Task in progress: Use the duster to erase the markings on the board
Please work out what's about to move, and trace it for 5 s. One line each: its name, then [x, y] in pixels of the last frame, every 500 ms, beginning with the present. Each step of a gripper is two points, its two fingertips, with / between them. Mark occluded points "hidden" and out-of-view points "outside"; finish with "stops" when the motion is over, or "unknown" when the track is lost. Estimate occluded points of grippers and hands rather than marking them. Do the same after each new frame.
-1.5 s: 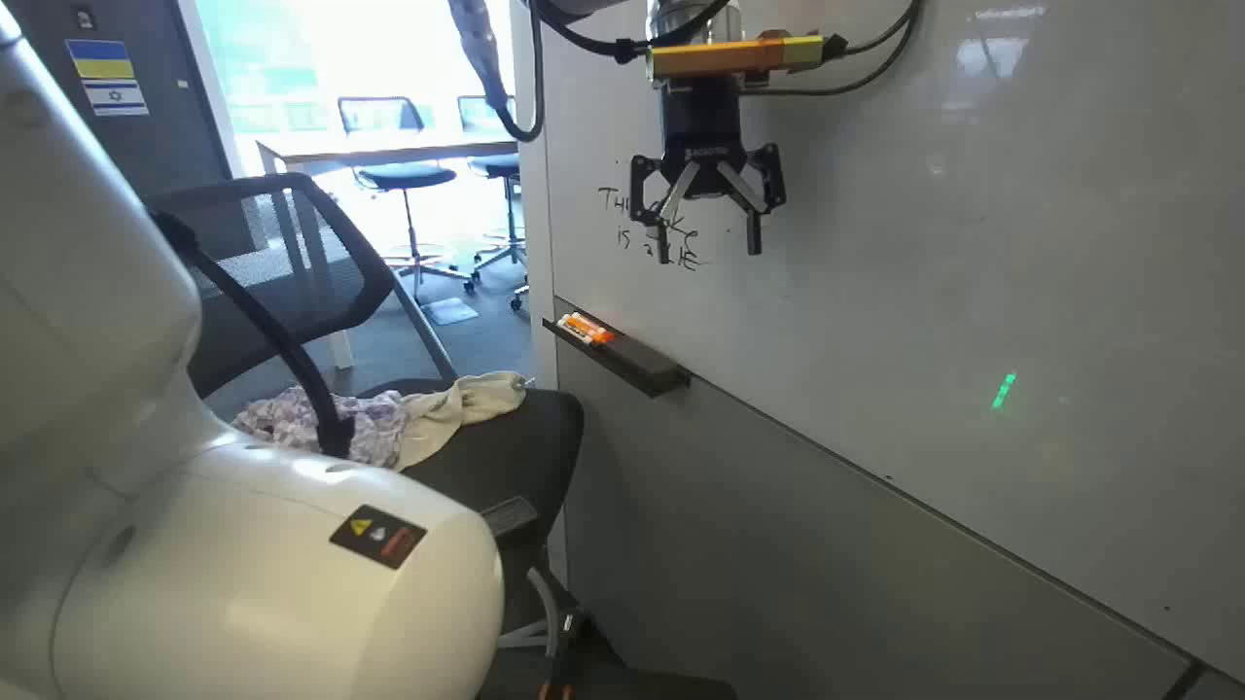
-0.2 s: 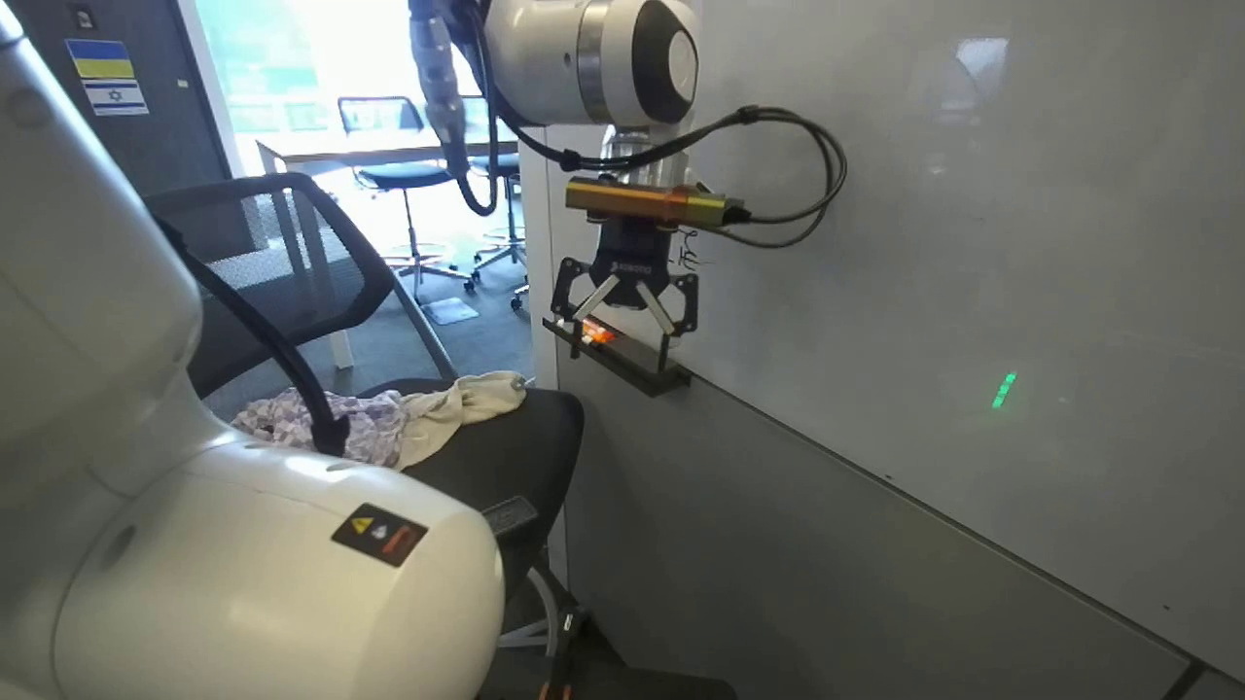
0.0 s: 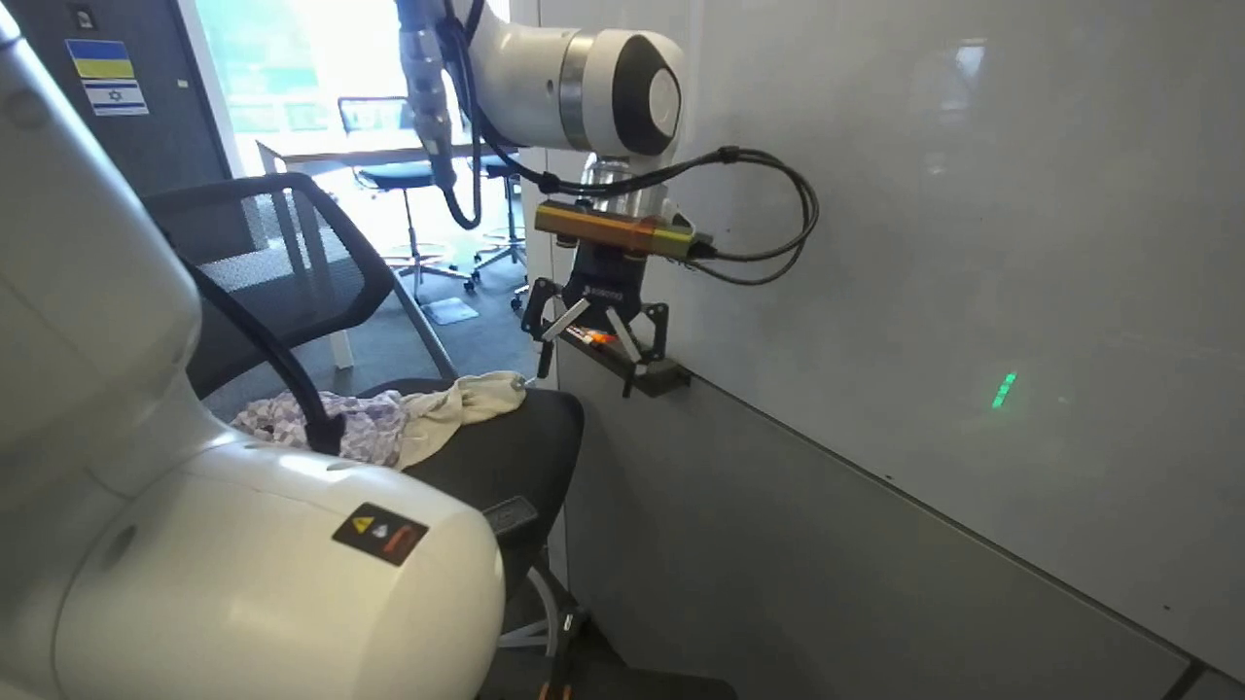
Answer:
dark grey duster: [502, 519] [502, 519] [502, 519] [502, 519] [502, 519] [502, 519] [486, 504] [452, 463] [447, 422] [444, 353] [484, 294]
gripper: [629, 395]/[551, 379] [516, 486]/[453, 460] [454, 467]/[406, 444] [473, 508]/[436, 486] [502, 550]/[469, 523] [513, 547]/[488, 523] [493, 532]/[470, 516] [475, 490]/[445, 486] [476, 416]/[445, 427] [478, 333]/[453, 359] [497, 265]/[483, 299]

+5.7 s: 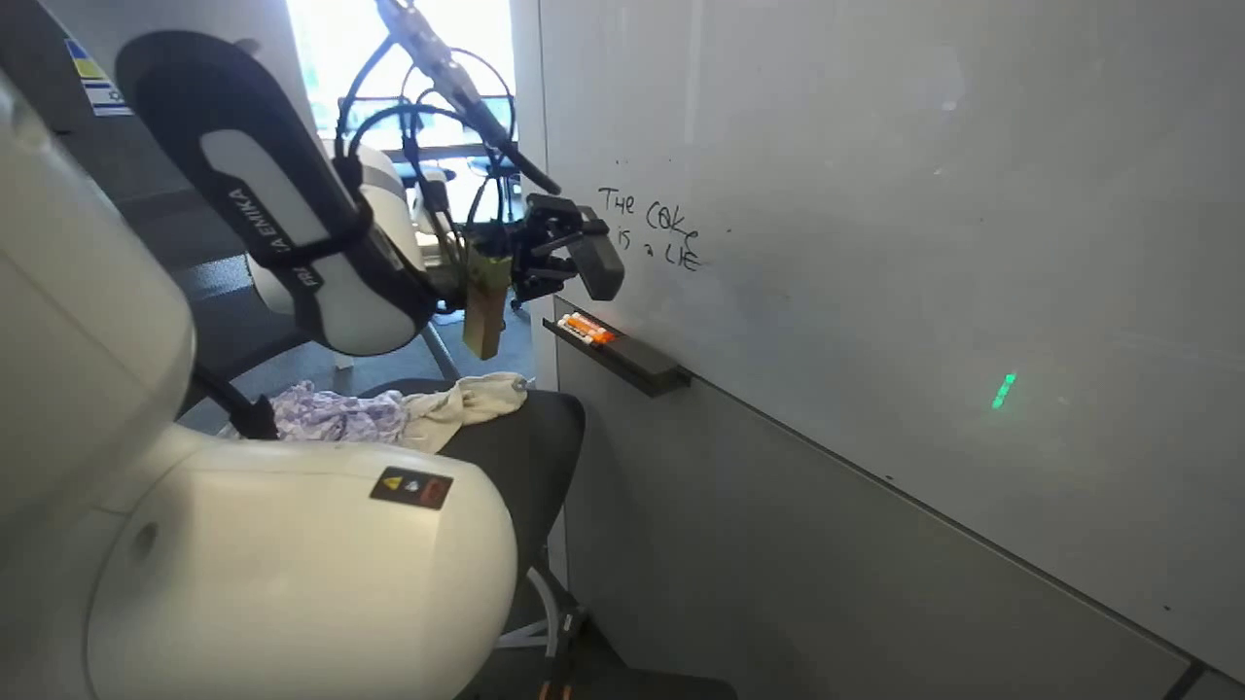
dark grey duster: [595, 255] [599, 248] [603, 242] [617, 244] [629, 244] [638, 237] [646, 228] [658, 239] [667, 256] [660, 250] [628, 240]
gripper: [602, 227]/[592, 259] [604, 218]/[595, 250] [596, 217]/[588, 248] [617, 223]/[608, 252] [632, 222]/[625, 250] [630, 209]/[623, 238] [635, 178]/[628, 208] [664, 224]/[655, 253] [669, 230]/[658, 258] [663, 225]/[652, 253] [624, 215]/[616, 241]

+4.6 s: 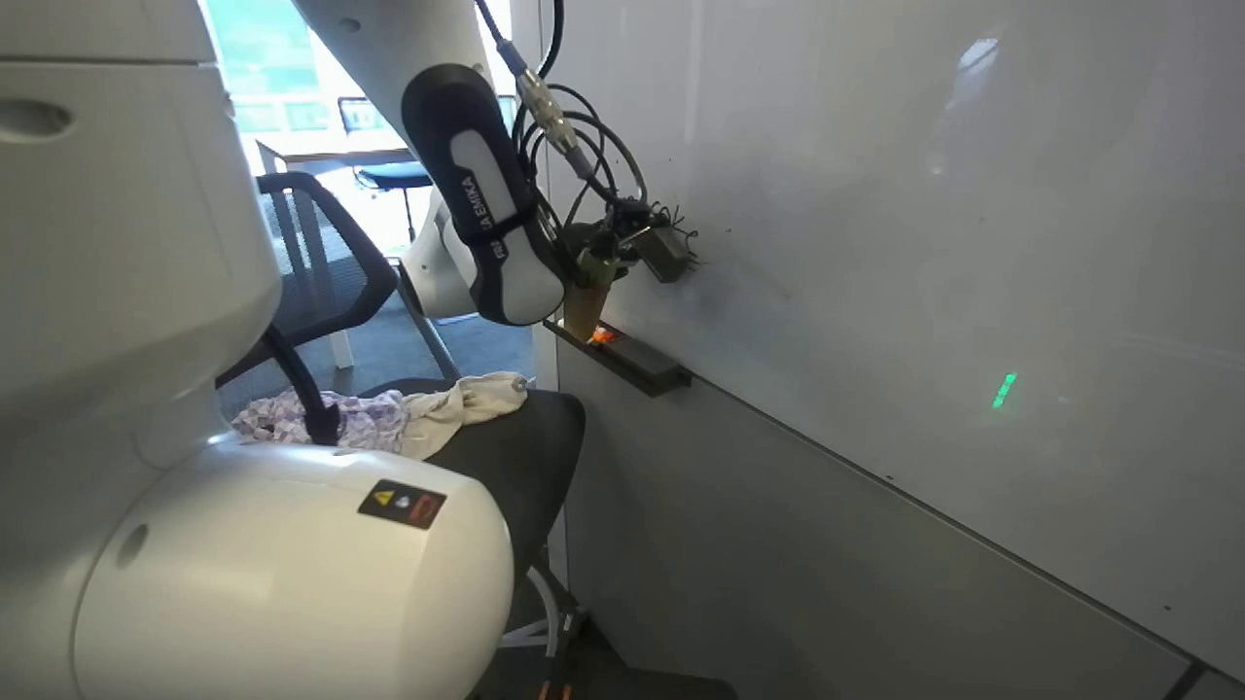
dark grey duster: [657, 247] [622, 239] [611, 231] [637, 228] [674, 231] [660, 231] [638, 227] [617, 221] [631, 249] [655, 286] [644, 323]
gripper: [657, 220]/[647, 247] [621, 219]/[614, 245] [609, 211]/[605, 236] [630, 205]/[626, 231] [681, 205]/[676, 234] [664, 207]/[659, 234] [622, 208]/[617, 233] [613, 193]/[608, 218] [629, 217]/[625, 242] [670, 243]/[661, 270] [663, 308]/[642, 330]

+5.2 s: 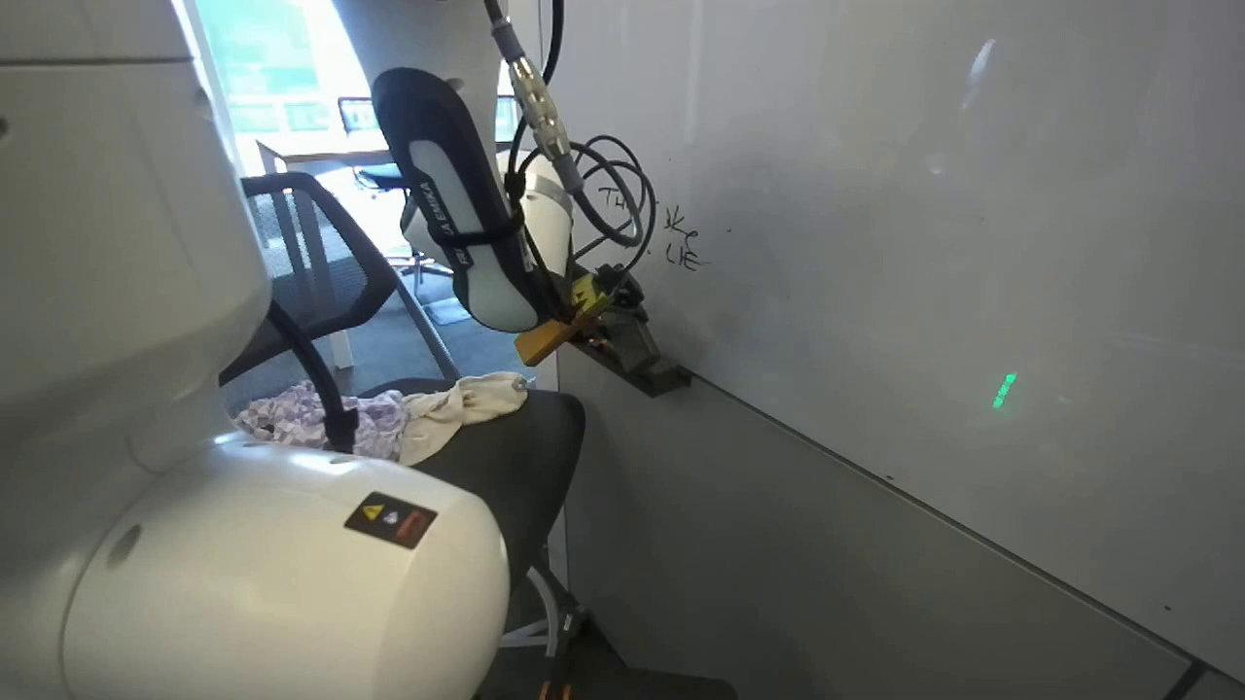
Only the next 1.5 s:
dark grey duster: [628, 338] [544, 415] hidden hidden
gripper: [642, 317]/[617, 338] [562, 400]/[532, 417] [463, 501]/[428, 516] [430, 517]/[365, 535]

